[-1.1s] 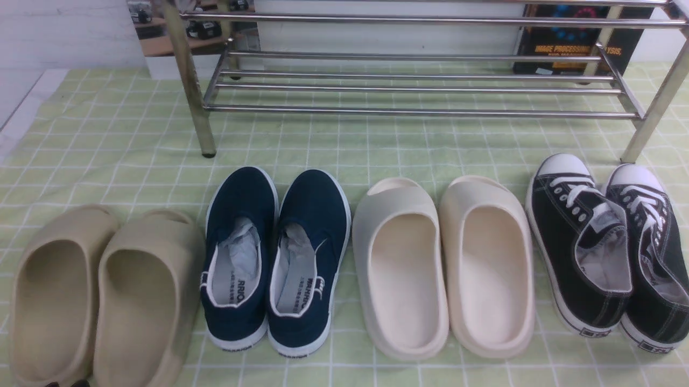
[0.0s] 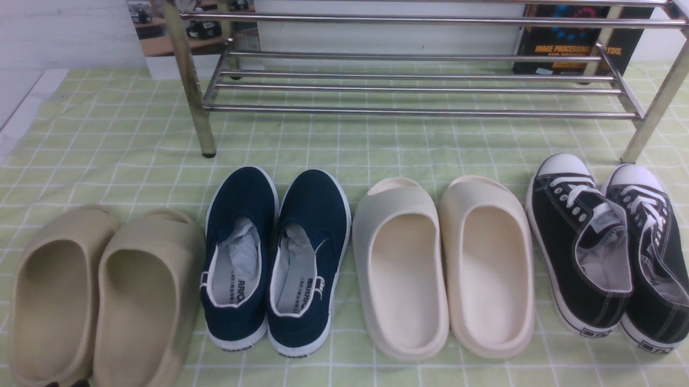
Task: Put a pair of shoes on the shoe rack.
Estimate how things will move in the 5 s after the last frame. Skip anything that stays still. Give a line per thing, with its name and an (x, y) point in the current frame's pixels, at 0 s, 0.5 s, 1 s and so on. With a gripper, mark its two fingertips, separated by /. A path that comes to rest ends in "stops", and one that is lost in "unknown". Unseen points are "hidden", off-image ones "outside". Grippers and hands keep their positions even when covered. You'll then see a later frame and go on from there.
black lace-up sneaker: (579, 245) (579, 245) (579, 245) (579, 245) (583, 237) (593, 217) (575, 168) (522, 86) (510, 85) stops
black lace-up sneaker: (648, 259) (648, 259) (648, 259) (648, 259) (648, 259) (648, 259) (648, 259) (648, 259) (648, 259) (650, 249) (654, 232)
robot's right gripper: outside outside outside outside (574, 268)/(629, 262) (574, 267)/(575, 267) (572, 171)/(573, 171) (515, 103)/(517, 103) (485, 90)/(519, 77) (634, 100)/outside (621, 265)/(660, 264)

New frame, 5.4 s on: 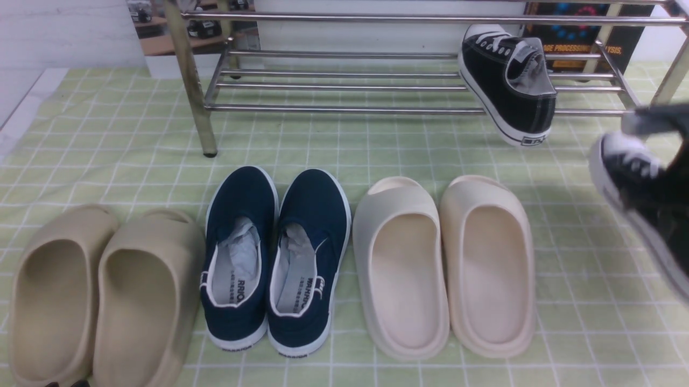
black lace-up sneaker: (658, 217) (629, 169) (600, 121) (577, 83) stops
robot's right gripper: (663, 237)/(670, 236) (599, 109)/(605, 108) (562, 89)/(569, 89) (572, 62)/(618, 59) outside outside outside outside outside stops

